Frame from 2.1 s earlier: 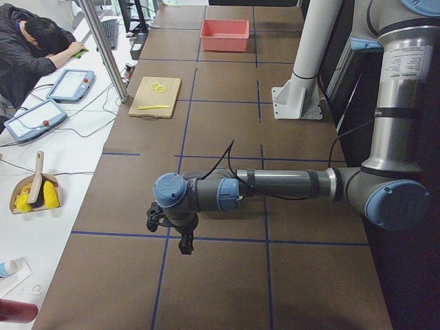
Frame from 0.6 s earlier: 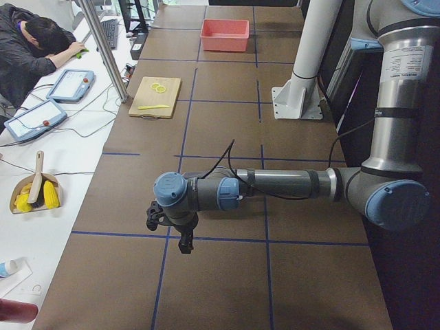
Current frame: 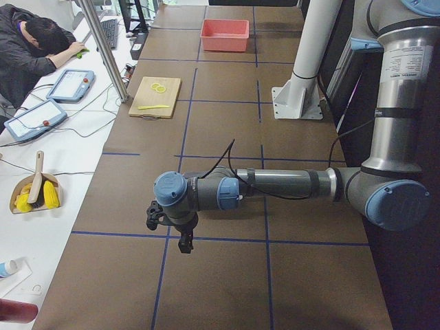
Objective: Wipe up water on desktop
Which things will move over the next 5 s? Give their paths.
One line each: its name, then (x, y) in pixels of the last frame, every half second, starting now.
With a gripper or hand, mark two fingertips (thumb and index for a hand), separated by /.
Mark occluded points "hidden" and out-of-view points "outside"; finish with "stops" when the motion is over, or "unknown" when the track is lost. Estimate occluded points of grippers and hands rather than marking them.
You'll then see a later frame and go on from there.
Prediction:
robot's left gripper: (191, 247)/(195, 222) (191, 247)/(195, 222) (191, 247)/(195, 222) (188, 221)/(191, 197) (199, 191)/(200, 169) (210, 194)/(209, 173) (212, 190)/(211, 171) (212, 186)/(212, 171) (212, 186)/(212, 174) (213, 185)/(212, 176) (213, 182)/(213, 178)

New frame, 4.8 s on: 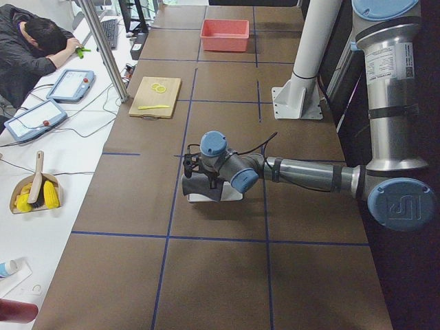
dark grey cloth: (202, 187) (203, 186) (201, 183) (199, 177) (196, 153) (194, 132) (194, 116) (194, 99) (194, 87) (196, 80) (201, 74)
hand on the left: (76, 41)/(81, 45) (76, 41)/(81, 45) (78, 42)/(85, 47) (80, 43)/(87, 48) (81, 44)/(88, 48) (82, 44)/(89, 49) stops
robot's left gripper: (213, 184)/(213, 177) (214, 179)/(214, 178) (212, 175)/(212, 175) (208, 168)/(208, 168) (201, 138)/(201, 138) (190, 106)/(190, 106) (190, 95)/(190, 94) (196, 85)/(196, 84) (197, 79)/(197, 78) (197, 73)/(197, 72) (198, 63)/(198, 63)
robot's right gripper: (220, 1)/outside (220, 1)/outside (220, 1)/outside (217, 0)/outside outside (207, 4)/(207, 1) (198, 15)/(198, 12) (198, 29)/(194, 25) (210, 53)/(203, 46) (215, 57)/(206, 48) (221, 60)/(211, 50)

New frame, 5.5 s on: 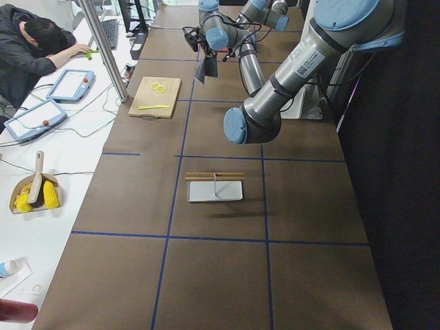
dark grey cloth: (207, 69) (212, 67) (214, 67) (214, 67) (214, 67) (213, 67) (212, 67) (212, 67) (213, 67) (214, 65) (216, 62)
robot's left gripper: (208, 59)/(207, 59) (214, 57)/(214, 57) (217, 57)/(217, 57) (218, 57)/(217, 57) (217, 58)/(217, 58) (216, 58)/(216, 58) (214, 58)/(214, 58) (214, 58)/(214, 58) (216, 60)/(213, 55) (219, 62)/(210, 49) (211, 63)/(201, 50)
robot's right gripper: (224, 62)/(214, 53) (224, 62)/(215, 54) (222, 62)/(216, 56) (221, 62)/(216, 57) stops

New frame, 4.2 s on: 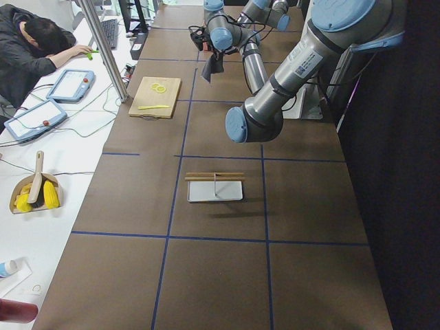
dark grey cloth: (213, 67) (215, 64) (217, 60) (219, 58) hidden hidden (226, 61) (227, 69) (231, 74) (235, 79) (224, 74)
robot's left gripper: (217, 61)/(211, 53) (217, 62)/(208, 49) (207, 69)/(198, 55) (212, 79)/(204, 65) (214, 94)/(209, 78) (215, 100)/(211, 84) stops
robot's right gripper: (219, 59)/(219, 59) (219, 59)/(219, 58) (221, 57)/(220, 57) (222, 52)/(222, 52) (219, 40)/(219, 40) (220, 44)/(219, 43) (228, 57)/(227, 56) (235, 69)/(235, 68) (242, 75)/(241, 75) (249, 82)/(248, 82) (234, 77)/(234, 77)

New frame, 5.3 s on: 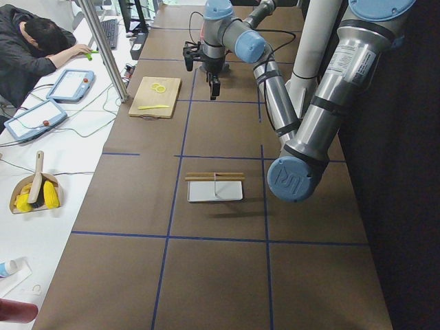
dark grey cloth: (214, 68) (219, 70) (222, 72) (225, 75) (228, 78) (222, 69) (208, 48) (206, 31) (215, 16) (225, 14) (228, 21)
robot's left gripper: (213, 100)/(209, 83) (212, 101)/(208, 84) (210, 103)/(207, 86) (209, 103)/(206, 86) (208, 102)/(205, 85) (209, 106)/(206, 89) (209, 108)/(207, 91) (205, 123)/(205, 106) (187, 165)/(192, 146) (176, 202)/(183, 179) (180, 217)/(187, 193)
robot's right gripper: (222, 71)/(222, 70) (219, 70)/(218, 69) (228, 76)/(228, 76) (238, 81)/(238, 80) (243, 85)/(242, 85) (229, 71)/(229, 71) (216, 42)/(216, 41) (214, 20)/(214, 20) (223, 5)/(223, 5) (230, 4)/(230, 4) (230, 8)/(229, 5)

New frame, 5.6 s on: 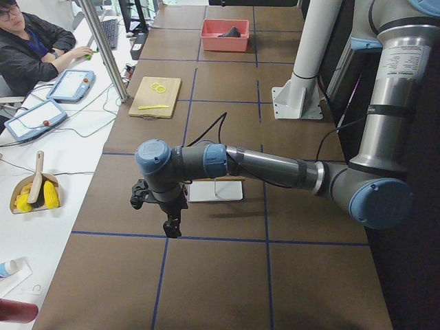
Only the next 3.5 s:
hand on the left: (86, 48)/(93, 52) (61, 30)/(65, 26) (52, 27)/(52, 21) (44, 25)/(39, 16) (43, 24)/(36, 14) (42, 23)/(35, 13) (43, 22)/(38, 13) (45, 24)/(40, 15)
robot's left gripper: (178, 235)/(185, 210) (179, 241)/(185, 216) (179, 249)/(185, 223) (179, 253)/(185, 227) (186, 255)/(190, 228) (187, 251)/(190, 225) stops

